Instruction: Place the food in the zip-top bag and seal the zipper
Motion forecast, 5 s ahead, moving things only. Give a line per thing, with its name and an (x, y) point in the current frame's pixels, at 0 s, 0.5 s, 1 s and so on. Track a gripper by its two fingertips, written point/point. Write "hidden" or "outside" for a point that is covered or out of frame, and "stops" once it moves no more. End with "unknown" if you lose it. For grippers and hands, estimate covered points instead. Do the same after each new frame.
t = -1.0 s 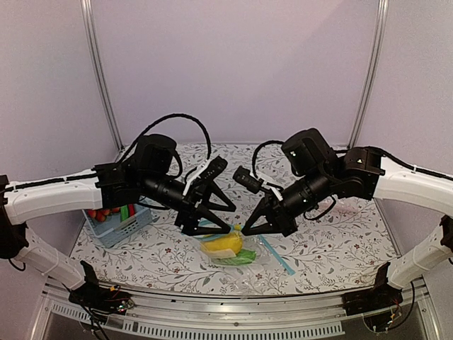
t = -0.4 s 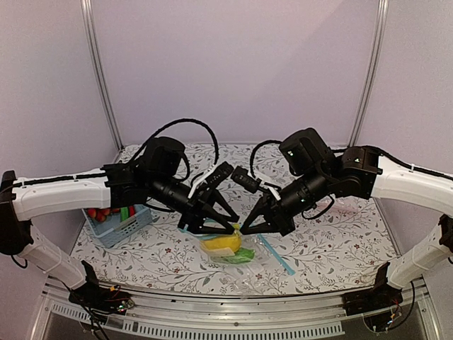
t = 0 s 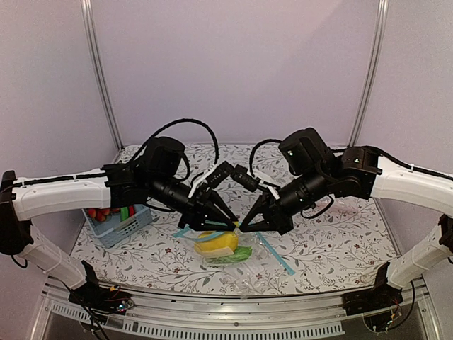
clear zip-top bag with blue zipper: (221, 244) (219, 243) (218, 241) (217, 239) (218, 238) (220, 236) (224, 233) (229, 229) (236, 224) (242, 220) (247, 216)
yellow toy corn: (217, 244) (215, 242) (215, 240) (216, 239) (217, 238) (218, 236) (223, 233) (228, 229) (236, 223) (243, 219) (246, 216)
green toy vegetable: (231, 254) (229, 252) (228, 249) (228, 247) (229, 245) (230, 243) (232, 240) (235, 235) (239, 230) (245, 226) (249, 224)
robot's left gripper: (237, 223)/(234, 229) (236, 224)/(236, 226) (236, 221)/(236, 222) (235, 219)/(235, 220) (233, 220)/(233, 221) (230, 219)/(230, 220) (227, 218)/(227, 219) (225, 218)/(225, 218) (224, 218)/(224, 219) stops
robot's right gripper: (241, 228)/(241, 228) (242, 228)/(242, 228) (243, 223)/(243, 223) (245, 220)/(245, 220) (247, 216)/(247, 216) (250, 211)/(250, 211) (254, 205)/(254, 205) (259, 200)/(259, 200) (267, 196)/(267, 196) (274, 192)/(274, 192) (278, 191)/(278, 191)

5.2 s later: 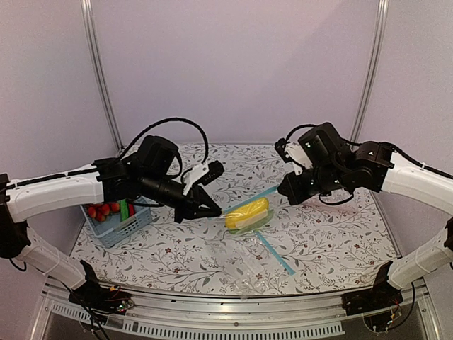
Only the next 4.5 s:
clear zip-top bag with blue zipper: (248, 215) (248, 216) (247, 217) (232, 208) (222, 196) (212, 196) (205, 197) stops
yellow toy corn: (247, 214) (247, 215) (246, 217) (231, 209) (222, 196) (210, 195) (202, 196) stops
green toy vegetable: (251, 222) (252, 224) (250, 226) (229, 219) (219, 207) (218, 201) stops
robot's left gripper: (219, 212)/(220, 213) (217, 210)/(217, 211) (217, 210)/(217, 211) (217, 209)/(217, 209) (210, 195)/(211, 195) (190, 195)/(199, 194) (171, 174)/(189, 173) (120, 161)/(140, 155) (89, 169)/(113, 160) (87, 177)/(112, 171)
robot's right gripper: (280, 189)/(280, 189) (282, 190)/(282, 190) (279, 192)/(285, 189) (269, 188)/(292, 178) (279, 190)/(306, 183) (285, 188)/(312, 183) (288, 184)/(316, 181) (311, 180)/(335, 186) (345, 168)/(366, 177) (353, 175)/(376, 181)

